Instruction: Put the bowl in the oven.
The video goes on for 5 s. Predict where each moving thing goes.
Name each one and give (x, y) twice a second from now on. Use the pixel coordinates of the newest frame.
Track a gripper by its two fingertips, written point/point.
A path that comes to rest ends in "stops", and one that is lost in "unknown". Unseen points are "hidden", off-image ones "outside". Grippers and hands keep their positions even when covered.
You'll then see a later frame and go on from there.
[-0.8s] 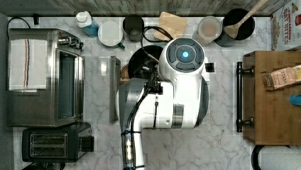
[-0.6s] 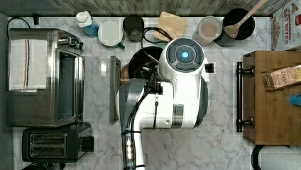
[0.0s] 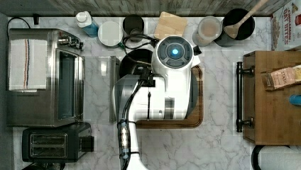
black bowl: (141, 70) (113, 77) (96, 82) (92, 84) (85, 84) (77, 83) hidden hidden hidden hidden (62, 82)
gripper: (163, 77)/(159, 76) (136, 78)/(131, 78) (116, 86)/(112, 86) (113, 83)/(109, 84) (104, 79)/(100, 79) (87, 82)/(83, 82) (77, 82)/(73, 82) (72, 86)/(67, 86) (77, 87)/(65, 86) (89, 75)/(68, 70) (91, 63)/(69, 55)

